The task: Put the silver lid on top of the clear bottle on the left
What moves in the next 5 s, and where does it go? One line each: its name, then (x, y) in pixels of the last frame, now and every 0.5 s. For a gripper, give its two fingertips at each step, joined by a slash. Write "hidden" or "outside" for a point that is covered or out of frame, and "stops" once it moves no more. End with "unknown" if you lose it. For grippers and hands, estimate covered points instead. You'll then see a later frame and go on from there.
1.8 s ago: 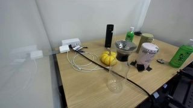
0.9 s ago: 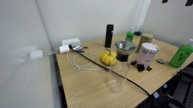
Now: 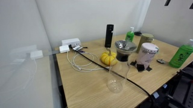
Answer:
gripper: (190, 9)/(167, 6) (192, 16)/(171, 12) (192, 16)/(171, 12) (187, 19)/(168, 14) (188, 29)/(171, 25) (188, 29)/(171, 24) (185, 39)/(170, 35) (184, 41)/(169, 37) (181, 42)/(168, 37) (174, 51)/(167, 46) (174, 54)/(167, 49)

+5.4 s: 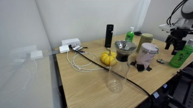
silver lid: (161, 61) (161, 61) (161, 61) (161, 61) (161, 61) (161, 61) (161, 61) (161, 62) (162, 59) (160, 50) (155, 39)
gripper: (173, 55)/(166, 49) (170, 59)/(165, 53) (168, 62)/(164, 57) (168, 62)/(164, 57) (166, 63)/(163, 58) (165, 64)/(162, 59) (163, 62)/(162, 60) (162, 61)/(162, 60) (166, 61)/(166, 60) (161, 48)/(161, 48) (158, 38)/(158, 38)

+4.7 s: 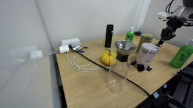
silver lid: (158, 45) (154, 37) (153, 30) (152, 29) (145, 22) (138, 27) (135, 30) (132, 33) (128, 38) (123, 44) (126, 45)
gripper: (160, 44)/(160, 44) (156, 35)/(156, 35) (155, 28)/(154, 27) (155, 28)/(154, 27) (148, 21)/(147, 20) (138, 23)/(137, 23) (137, 26)/(135, 26) (136, 29)/(135, 28) (130, 36)/(129, 35) (123, 40)/(121, 39) (127, 41)/(125, 41)

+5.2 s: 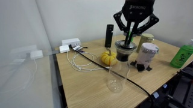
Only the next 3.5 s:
silver lid: (127, 45) (127, 49) (128, 50) (127, 50) (126, 49) (125, 48) stops
gripper: (128, 42)/(126, 42) (128, 48)/(126, 47) (127, 50)/(126, 49) (129, 50)/(123, 49) (134, 49)/(119, 47) (134, 43)/(113, 39) (133, 31)/(109, 26) (134, 25)/(110, 19)

